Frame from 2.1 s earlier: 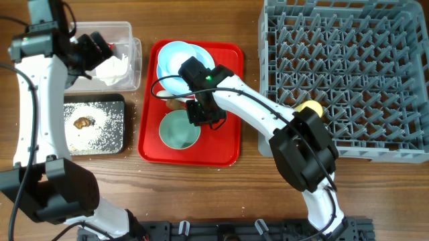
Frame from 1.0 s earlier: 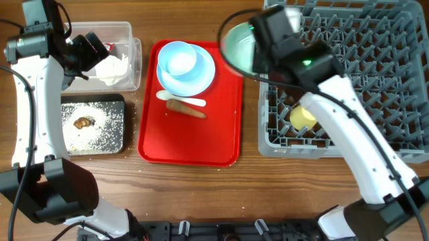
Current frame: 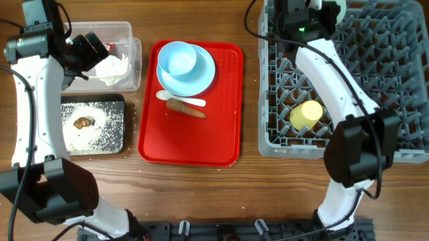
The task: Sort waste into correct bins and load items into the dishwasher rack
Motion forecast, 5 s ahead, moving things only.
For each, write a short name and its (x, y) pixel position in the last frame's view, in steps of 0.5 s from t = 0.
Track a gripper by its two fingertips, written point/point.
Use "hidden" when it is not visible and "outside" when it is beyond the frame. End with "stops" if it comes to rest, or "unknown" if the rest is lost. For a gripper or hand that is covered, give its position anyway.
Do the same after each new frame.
green bowl: (330, 8) (327, 5) (323, 9) (317, 15) (308, 23) (299, 31) (295, 35) (295, 35) (295, 35) hidden (295, 35)
light blue bowl: (177, 58) (177, 58) (177, 58) (177, 58) (177, 58) (177, 58) (179, 59) (183, 61) (222, 51) (294, 42) (321, 56)
robot's right gripper: (338, 5)/(338, 5) outside (330, 4)/(330, 4) (324, 14)/(326, 12) (288, 21)/(308, 8) (203, 22)/(233, 6) (186, 54)/(205, 56) (192, 67)/(198, 68) (214, 58)/(215, 58) (333, 55)/(333, 55) (334, 56)/(334, 56)

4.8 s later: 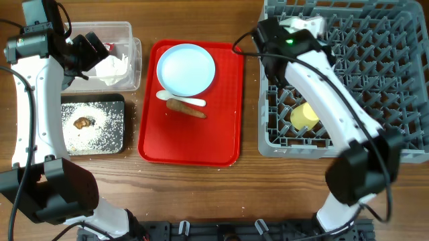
light blue bowl: (318, 56) (326, 58) (327, 58) (329, 58) (323, 60) (303, 78) (298, 84) stops
light blue plate: (186, 70) (186, 70) (186, 70) (186, 70) (186, 70) (186, 70) (186, 70) (186, 70) (186, 70) (185, 70) (215, 57)
robot's right gripper: (333, 60)/(333, 60) (337, 52)/(338, 51) (340, 49)/(340, 49) (341, 49)/(341, 49) (335, 52)/(335, 51) (290, 68)/(309, 44) (254, 65)/(281, 43) (184, 69)/(205, 55) (204, 62)/(218, 63) (212, 75)/(213, 75) (222, 66)/(222, 66)

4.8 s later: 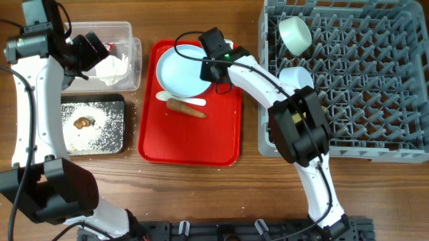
light blue plate: (185, 70) (259, 36) (323, 16) (350, 51) (314, 59) stops
carrot: (185, 108) (185, 108) (185, 108) (185, 108) (185, 108) (185, 108) (185, 108) (185, 108) (185, 108) (150, 104) (115, 100)
robot's left gripper: (74, 75)/(103, 54) (74, 75)/(103, 54) (74, 75)/(103, 54) (74, 75)/(103, 54) (74, 75)/(103, 54) (74, 75)/(103, 54) (88, 65)/(112, 45) (174, 100)/(194, 87) (174, 116)/(187, 106) (175, 116)/(179, 112) (119, 94)/(122, 90)
robot's right gripper: (213, 74)/(214, 74) (251, 16)/(251, 16) (388, 3)/(388, 3) (380, 20)/(381, 20) (339, 34)/(363, 20) (305, 21)/(346, 10) (266, 44)/(294, 37) (267, 44)/(296, 37) (267, 47)/(296, 41) (267, 46)/(296, 40) (265, 44)/(294, 39)

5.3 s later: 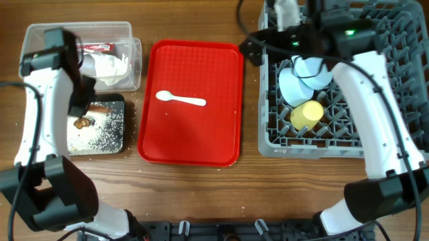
carrot: (88, 108) (86, 133) (89, 139) stops
robot's left gripper: (82, 110)/(84, 105) (83, 143)/(86, 133) (85, 151)/(92, 135) (63, 125)/(80, 92) stops
robot's right gripper: (238, 50)/(267, 40) (202, 62)/(228, 51) (181, 63)/(204, 51) (160, 91)/(177, 78) (163, 94)/(171, 87) (162, 102)/(172, 93) (164, 97)/(171, 91) (163, 97)/(173, 90) (171, 93)/(173, 91) (159, 89)/(174, 78) (163, 85)/(169, 81)

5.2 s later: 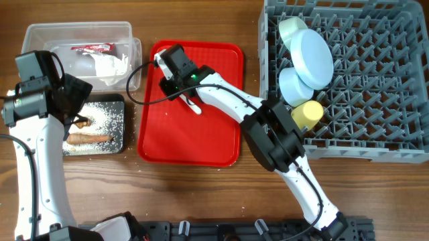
white plastic spoon: (182, 97) (196, 105) (263, 93) (330, 82) (350, 90) (342, 103) stops
robot's right gripper: (165, 87)/(169, 84) (183, 93)/(184, 93) (264, 35)/(265, 35) (351, 51)/(352, 52) (391, 84)/(391, 85) (374, 85)/(382, 106) (357, 65)/(392, 86) (362, 92)/(404, 107) (350, 88)/(392, 95) (313, 116)/(348, 115) (304, 123)/(337, 121)

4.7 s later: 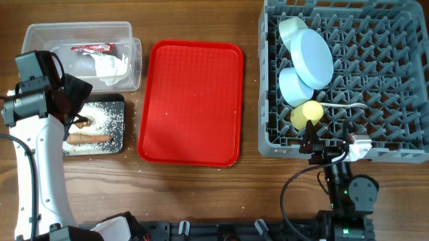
robot's left gripper: (63, 125)/(81, 92) (63, 125)/(81, 92) (63, 125)/(81, 92) (53, 110)/(72, 77) (92, 122)/(125, 113) (99, 130)/(132, 123) stops

